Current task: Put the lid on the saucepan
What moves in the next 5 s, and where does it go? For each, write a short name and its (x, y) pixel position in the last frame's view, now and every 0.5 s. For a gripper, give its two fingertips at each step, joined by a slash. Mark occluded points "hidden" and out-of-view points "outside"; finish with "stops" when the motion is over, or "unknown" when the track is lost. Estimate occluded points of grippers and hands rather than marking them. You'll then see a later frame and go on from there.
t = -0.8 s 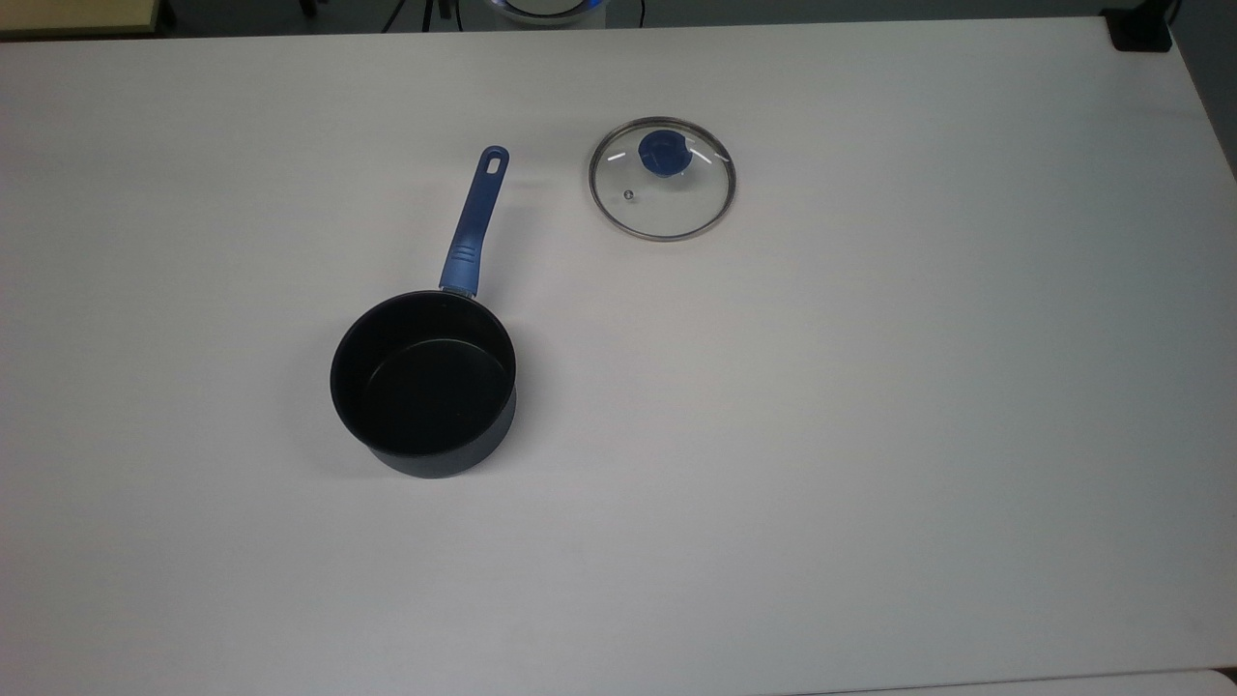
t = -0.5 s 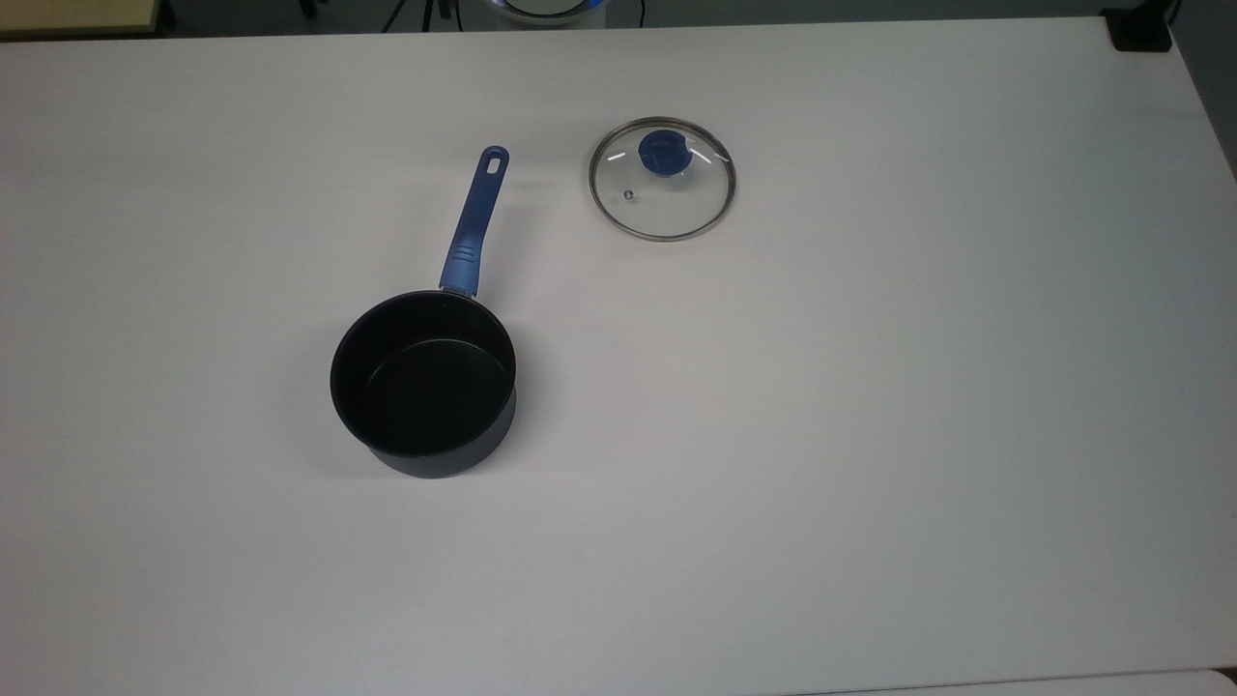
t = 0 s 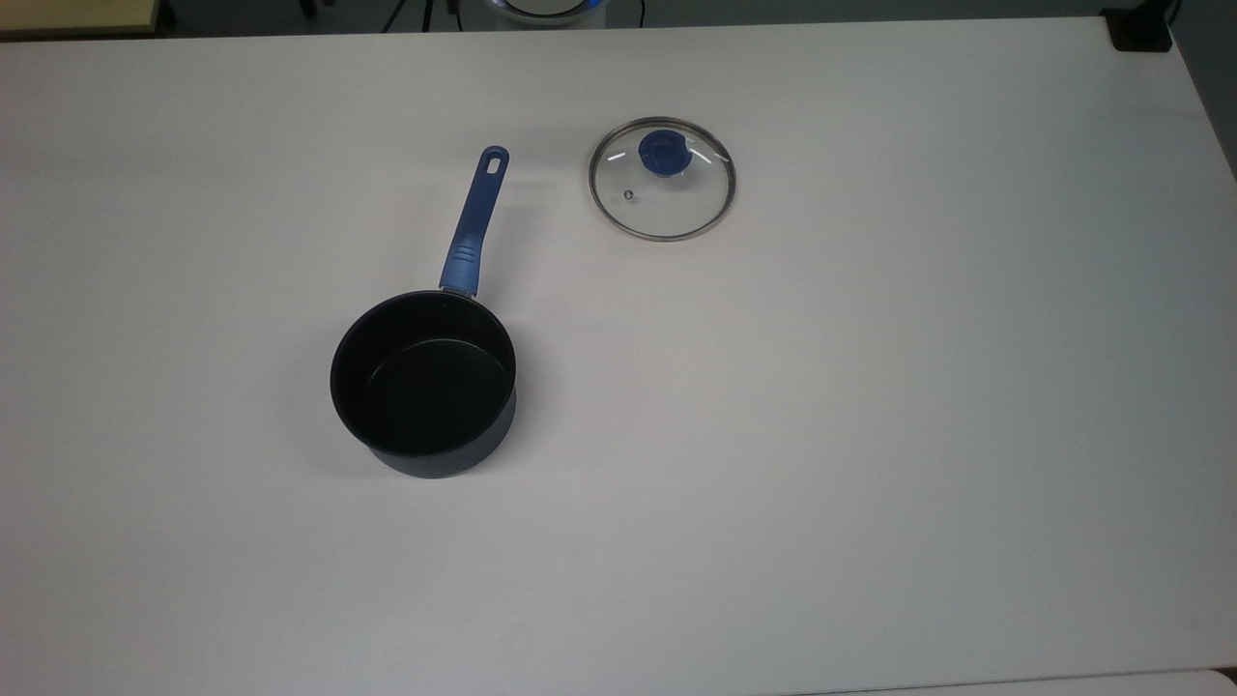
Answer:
glass lid with blue knob: (663, 178) (663, 178) (663, 178) (663, 178) (661, 180) (657, 184) (657, 184) (659, 181) (622, 160) (545, 167) (428, 255)
robot gripper: outside (493, 70)/(596, 47) (572, 119)/(664, 102) (630, 154)/(713, 142) (638, 164)/(716, 153) (630, 173)/(709, 162) (622, 178)/(703, 168) (633, 179)/(686, 168) (591, 152)/(651, 148) (508, 148)/(575, 156) (392, 226)/(458, 247)

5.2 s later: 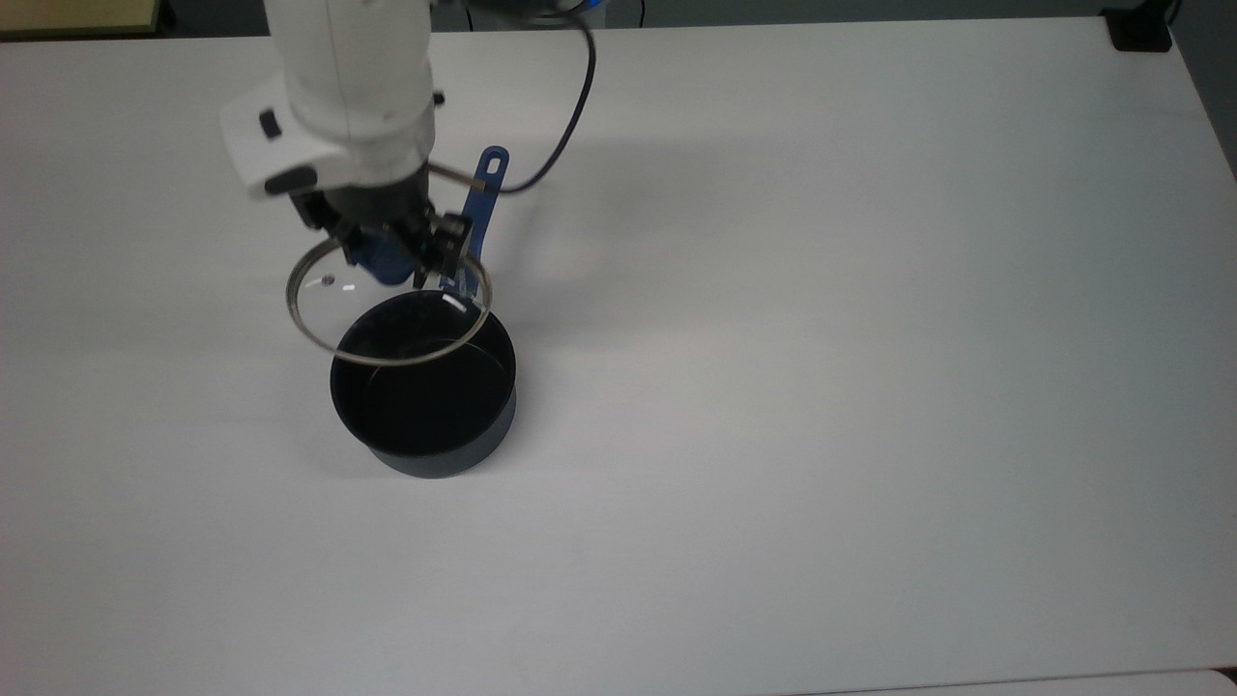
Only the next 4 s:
glass lid with blue knob: (389, 292) (414, 342) (427, 350) (414, 338) (412, 353) (419, 371) stops
robot gripper: (354, 261)/(417, 286) (377, 309)/(439, 335) (393, 320)/(453, 343) (378, 307)/(439, 332) (374, 322)/(436, 346) (379, 344)/(444, 370) (370, 322)/(454, 358) (361, 187)/(467, 236) (371, 25)/(479, 77)

